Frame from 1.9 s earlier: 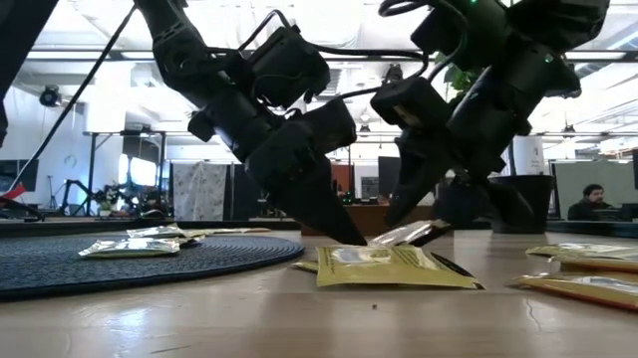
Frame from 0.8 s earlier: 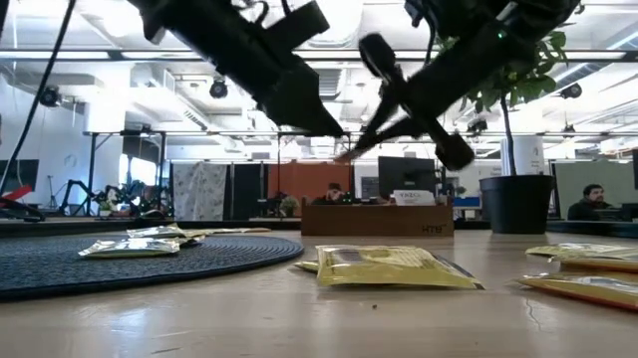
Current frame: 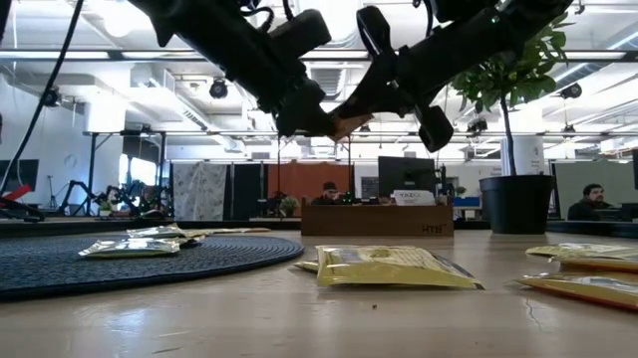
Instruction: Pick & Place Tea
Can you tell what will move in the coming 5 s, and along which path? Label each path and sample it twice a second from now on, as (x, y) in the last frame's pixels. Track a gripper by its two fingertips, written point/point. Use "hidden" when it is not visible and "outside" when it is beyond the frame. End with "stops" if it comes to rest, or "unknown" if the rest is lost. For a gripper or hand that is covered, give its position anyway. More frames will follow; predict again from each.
orange tea packet: (347, 124) (346, 134) (345, 145) (350, 143) (352, 134) (350, 137) (351, 128) (340, 126) (339, 127) (342, 127) (345, 127)
robot's left gripper: (330, 125)/(334, 130) (333, 130)/(334, 130) (326, 154)/(326, 154) (331, 143)/(331, 143) (341, 125)/(341, 125) (337, 135)/(337, 135) (340, 130)/(340, 130) (327, 128)/(327, 128) (329, 116)/(329, 116) (331, 124)/(331, 124) (333, 121)/(333, 121)
robot's right gripper: (340, 116)/(340, 116) (346, 124)/(346, 125) (366, 108)/(377, 125) (372, 94)/(376, 106) (352, 102)/(354, 107) (353, 91)/(354, 97) (353, 113)/(354, 115) (351, 119)/(351, 119) (351, 123)/(351, 123) (356, 122)/(356, 122) (354, 119)/(356, 122)

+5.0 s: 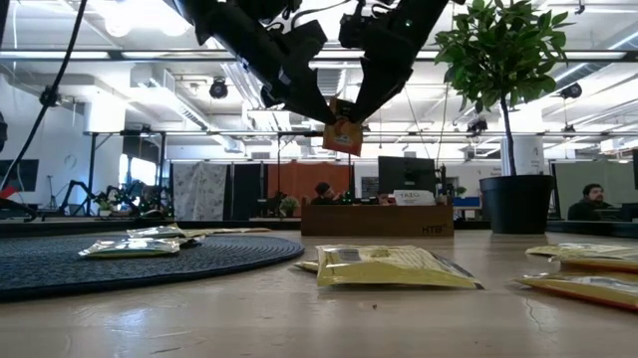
orange tea packet: (345, 127) (349, 127) (357, 133) (361, 139) (378, 182) (379, 186) (373, 200) (368, 209) stops
robot's left gripper: (333, 121)/(333, 121) (334, 123)/(334, 123) (343, 127)/(343, 127) (331, 129)/(336, 128) (311, 132)/(318, 130) (310, 129)/(317, 126) (303, 133)/(311, 130) (298, 136)/(306, 133) stops
robot's right gripper: (354, 119)/(356, 122) (355, 116)/(356, 117) (361, 122)/(361, 122) (368, 131)/(368, 131) (382, 173)/(382, 173) (382, 180)/(382, 180) (370, 198)/(370, 198) (367, 195)/(367, 195) (365, 193)/(365, 193) (365, 194)/(365, 193) (360, 160)/(361, 159)

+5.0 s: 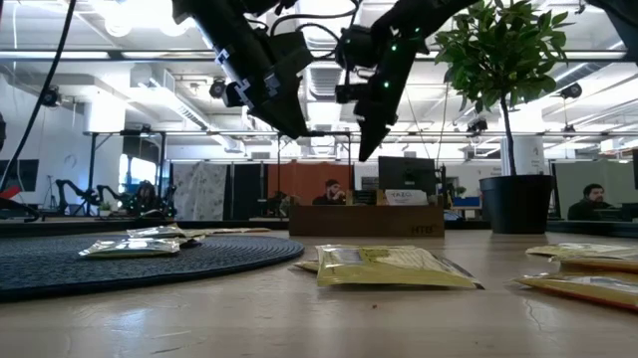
green and yellow tea packet: (167, 241) (167, 241) (167, 241) (167, 241) (179, 241) (183, 240) (186, 238) (204, 234) (215, 232) stops
round dark blue placemat: (125, 261) (125, 261) (125, 261) (125, 261) (133, 262) (137, 263) (139, 264) (158, 270) stops
green and yellow tea packet: (131, 249) (131, 249) (131, 249) (131, 249) (144, 249) (150, 248) (154, 247) (170, 246) (176, 247) (179, 246) (174, 248)
shiny tea packet: (155, 233) (155, 233) (155, 233) (155, 233) (167, 234) (173, 234) (177, 234) (207, 235) (211, 235) stops
yellow tea packet with barcode: (393, 267) (393, 267) (393, 267) (393, 267) (393, 267) (397, 268) (402, 268) (462, 273) (473, 274) stops
yellow tea packet: (344, 266) (344, 266) (344, 266) (344, 266) (344, 266) (348, 267) (352, 267) (385, 271) stops
robot's left gripper: (296, 136)/(304, 134) (252, 154)/(258, 154) (169, 185)/(167, 180) (111, 229)/(115, 223) (126, 246)/(131, 241) (137, 251)/(142, 245) (160, 225)/(165, 216) (178, 252)/(185, 244) (177, 265)/(185, 258) (181, 262)/(189, 256) (191, 250)/(200, 243)
robot's right gripper: (360, 160)/(361, 159) (401, 147)/(399, 151) (371, 136)/(371, 145) (257, 165)/(267, 178) (198, 213)/(212, 227) (208, 221)/(223, 234) (234, 209)/(249, 220) (232, 213)/(246, 225) (257, 219)/(272, 230) (227, 201)/(243, 216) (234, 206)/(240, 213)

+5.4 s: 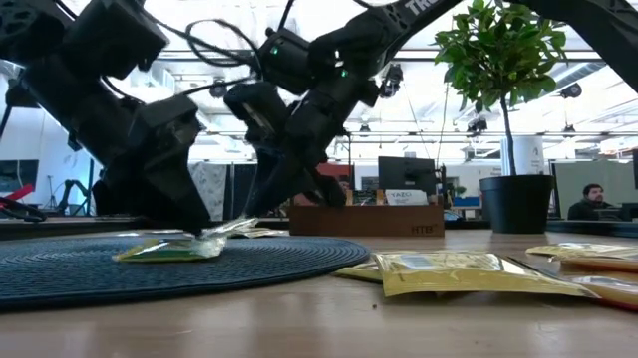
green and yellow tea packet: (221, 231) (268, 169) (321, 147) (326, 163) (324, 177) (324, 187) (324, 186) (332, 188) (327, 193) (322, 192) (321, 187)
robot's left gripper: (199, 229)/(207, 219) (219, 124)/(223, 105) (202, 105)/(205, 86) (202, 113)/(206, 95) (200, 118)/(205, 101) (200, 120)/(206, 103) (198, 124)/(204, 107) (198, 124)/(204, 108) (200, 126)/(206, 111) (196, 134)/(202, 119) (195, 136)/(201, 121)
robot's right gripper: (251, 211)/(251, 212) (282, 142)/(282, 142) (326, 128)/(326, 128) (325, 145)/(325, 145) (324, 172)/(324, 172) (320, 168)/(320, 168) (319, 168)/(319, 168) (329, 170)/(329, 170) (324, 180)/(324, 180) (307, 177)/(307, 177) (303, 178)/(303, 178)

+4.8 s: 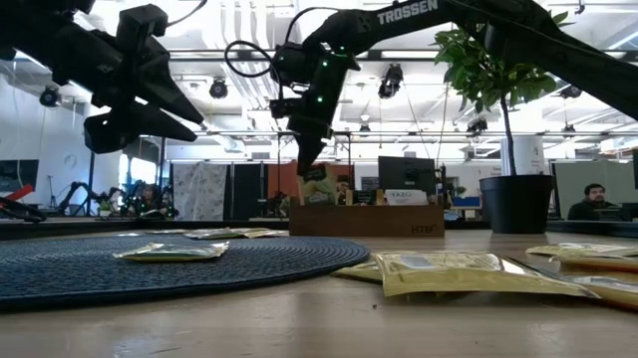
green and yellow tea packet: (318, 185) (325, 191) (315, 171) (306, 150) (308, 147) (311, 166) (317, 178) (320, 186) (324, 193) (326, 198) (324, 199)
robot's right gripper: (300, 175)/(300, 175) (303, 181)/(303, 181) (291, 169)/(291, 169) (284, 141)/(284, 141) (302, 139)/(302, 139) (293, 156)/(293, 156) (303, 170)/(303, 170) (301, 174)/(301, 174) (304, 180)/(304, 180) (297, 174)/(297, 174) (303, 186)/(303, 186)

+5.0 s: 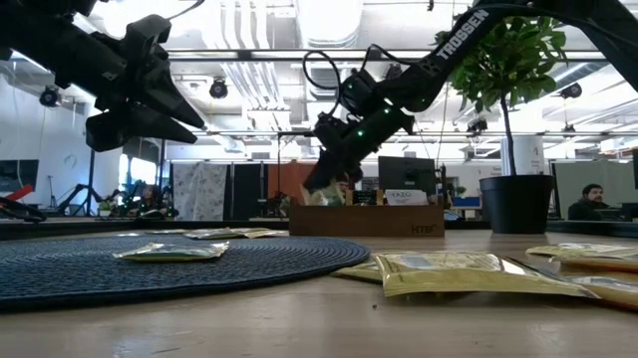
green and yellow tea packet: (324, 199) (319, 193) (322, 196) (326, 198) (330, 202) (331, 210) (330, 203) (326, 192) (323, 181) (319, 184) (316, 187)
robot's right gripper: (303, 186)/(303, 186) (296, 177)/(296, 177) (299, 182)/(299, 182) (308, 194)/(308, 194) (310, 191)/(311, 192) (317, 197)/(319, 199) (313, 190)/(313, 190) (313, 160)/(313, 160) (318, 166)/(318, 166) (315, 163)/(315, 163) (308, 174)/(308, 174)

